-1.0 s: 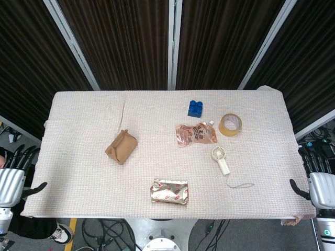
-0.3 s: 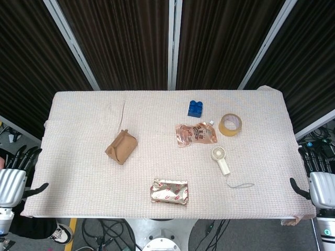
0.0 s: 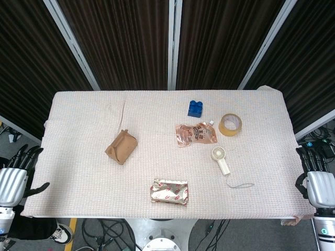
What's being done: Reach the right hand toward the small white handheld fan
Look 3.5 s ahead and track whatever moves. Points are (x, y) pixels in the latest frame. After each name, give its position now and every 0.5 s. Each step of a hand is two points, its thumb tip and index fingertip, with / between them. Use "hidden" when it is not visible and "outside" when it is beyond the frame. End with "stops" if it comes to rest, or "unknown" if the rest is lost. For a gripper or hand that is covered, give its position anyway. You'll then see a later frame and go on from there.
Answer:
right robot hand: (304, 175)/(297, 150) (276, 169)/(269, 152) (246, 175)/(234, 158) (236, 175)/(225, 159) (234, 176)/(223, 160) (233, 176)/(222, 160) (236, 173)/(226, 156) (242, 168)/(231, 150)

